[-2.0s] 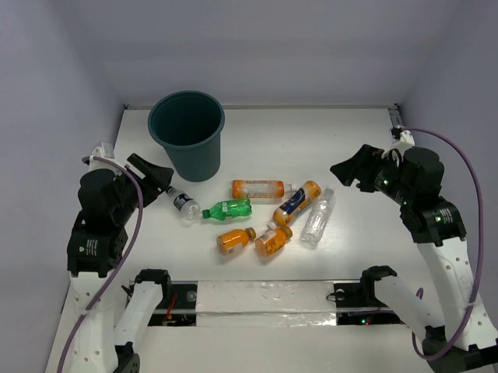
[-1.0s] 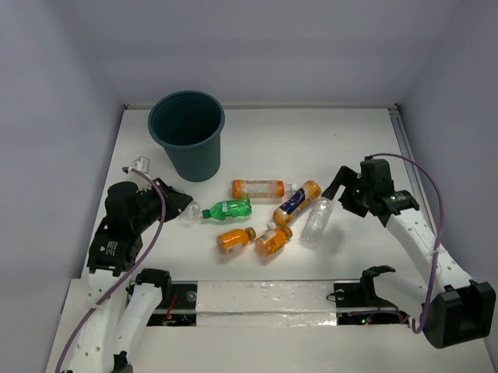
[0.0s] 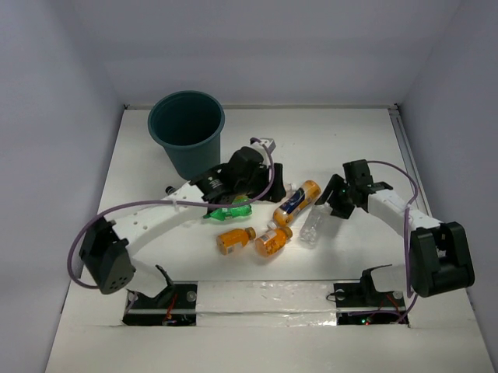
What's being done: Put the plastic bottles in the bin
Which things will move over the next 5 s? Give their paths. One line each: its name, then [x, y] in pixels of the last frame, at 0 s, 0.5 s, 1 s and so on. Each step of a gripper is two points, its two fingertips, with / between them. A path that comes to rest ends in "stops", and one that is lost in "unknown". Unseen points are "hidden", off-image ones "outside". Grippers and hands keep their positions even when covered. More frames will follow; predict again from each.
orange bottle with blue label: [295, 204] [295, 204] [297, 205] [298, 204] [303, 201] [278, 108] [192, 87] [195, 127] [188, 133] [187, 132] [192, 132]
large clear bottle with white cap: [317, 217] [329, 220] [341, 217] [347, 220] [350, 218] [346, 201] [313, 160] [266, 88] [209, 90] [182, 126] [177, 135]
left gripper: [285, 194]/[276, 200] [304, 189]/[293, 190] [320, 196]/[303, 191] [321, 202]/[307, 191] [324, 198]/[310, 187] [292, 93]/[274, 87] [199, 72]/[182, 78] [197, 79]/[173, 92] [179, 124]/[174, 143] [200, 158]/[190, 172] [261, 187]/[247, 183]
right gripper: [316, 204]/[332, 214] [330, 202]/[345, 211] [341, 205]/[356, 214] [345, 210]/[361, 220] [348, 209]/[365, 220] [345, 193]/[363, 204] [308, 151]/[327, 161] [261, 81]/[281, 91] [204, 83]/[221, 94] [205, 108]/[222, 121] [294, 125]/[308, 149]

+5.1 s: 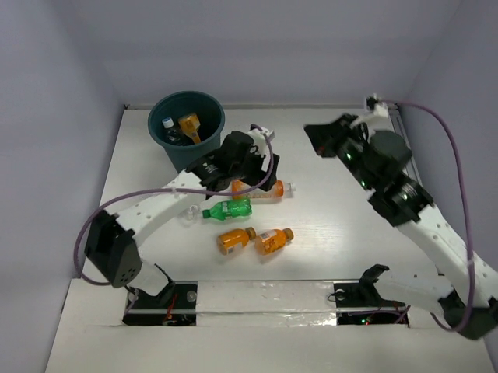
large clear bottle with white cap: [176, 136] [180, 142] stops
tall orange bottle with pale label: [262, 189] [261, 191] [258, 191] [254, 173] [248, 115] [176, 86] [186, 113] [196, 121] stops
left gripper: [268, 190]/[254, 185] [281, 197]/[272, 181] [276, 199]/[267, 181] [271, 177]/[261, 163] [263, 116]/[247, 109] [187, 76]/[169, 84] [194, 92]/[173, 104] [164, 116]/[155, 133] [173, 179]/[160, 196] [188, 196]/[166, 225] [184, 197]/[164, 226]
right gripper: [305, 127]/[319, 152] [321, 190]/[335, 209] [318, 200]/[333, 218] [315, 203]/[331, 220] [308, 203]/[323, 217] [283, 198]/[298, 207] [267, 196]/[283, 205] [251, 191]/[266, 198] [232, 200]/[247, 201] [232, 217]/[245, 208] [232, 217]/[244, 206]

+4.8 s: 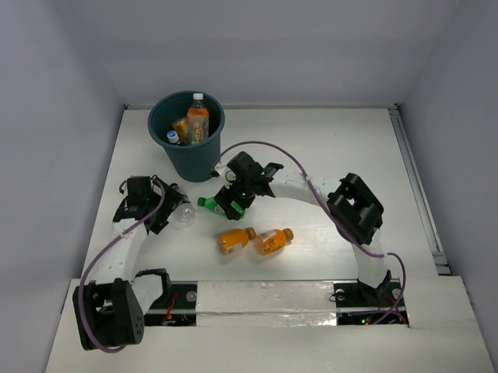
orange bottle with blue label: [187, 135] [187, 135] [187, 135] [187, 135] [191, 132] [196, 127] [198, 122] stops
large clear bottle with white cap: [180, 145] [180, 145] [180, 145] [180, 145] [179, 146] [181, 141] [185, 135] [185, 135] hidden [185, 135] [185, 135]
tall orange bottle with pale label: [198, 123] [198, 123] [198, 123] [198, 123] [199, 122] [204, 126] [205, 138] stops
green bottle: [222, 207] [222, 204] [225, 193] [212, 162] [190, 139] [178, 127] [184, 142] hidden hidden hidden hidden
small clear bottle with dark label: [181, 204] [179, 204] [176, 204] [174, 204] [171, 183] [168, 151] [164, 102] [182, 124] [181, 134] stops
left gripper: [183, 197]/[163, 228] [186, 197]/[165, 224] [184, 199]/[165, 221] [184, 200]/[165, 219] [181, 181]/[163, 196] [178, 151]/[162, 165] [174, 105]/[159, 120] [193, 112]/[173, 127] [205, 124]/[188, 137] [234, 183]/[216, 191] [244, 225]/[224, 225]
right gripper: [231, 218]/[244, 207] [233, 216]/[244, 204] [238, 207]/[243, 191] [228, 180]/[234, 159] [198, 144]/[211, 142] [195, 120]/[210, 131] [231, 125]/[251, 146] [251, 168]/[267, 185] [272, 191]/[287, 207] [275, 224]/[296, 232] [267, 239]/[290, 248]

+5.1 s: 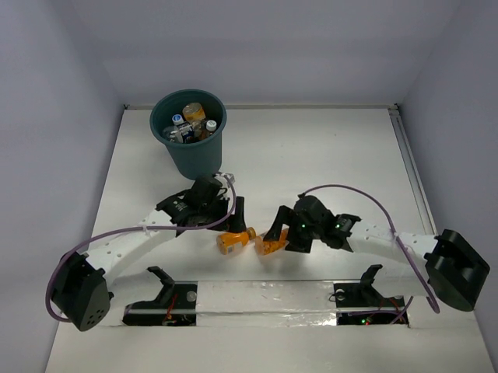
small orange juice bottle: [235, 240] [233, 239] [233, 239] [231, 235] [227, 228] [206, 191] [177, 137] [170, 105] [172, 113] [186, 126] [188, 125]
small orange bottle with printed label: [273, 241] [271, 232] [269, 225] [261, 175] [214, 78] [192, 103] [192, 113] [195, 111] [199, 112] [203, 117] [203, 121]
left gripper: [242, 232]/[222, 229] [243, 237]/[219, 235] [242, 241]/[218, 237] [236, 239]/[219, 236] [232, 231]/[215, 233] [214, 197]/[194, 205] [186, 148]/[167, 158] [182, 114]/[163, 123] [183, 115]/[166, 127] [189, 114]/[165, 134] [184, 106]/[160, 128]
right gripper: [265, 239]/[286, 249] [258, 234]/[279, 244] [262, 229]/[281, 235] [255, 184]/[274, 190] [208, 89]/[230, 102] [188, 108]/[209, 116] [193, 110]/[217, 118] [211, 113]/[236, 124] [239, 131]/[256, 144] [244, 132]/[267, 147] [250, 128]/[282, 145]

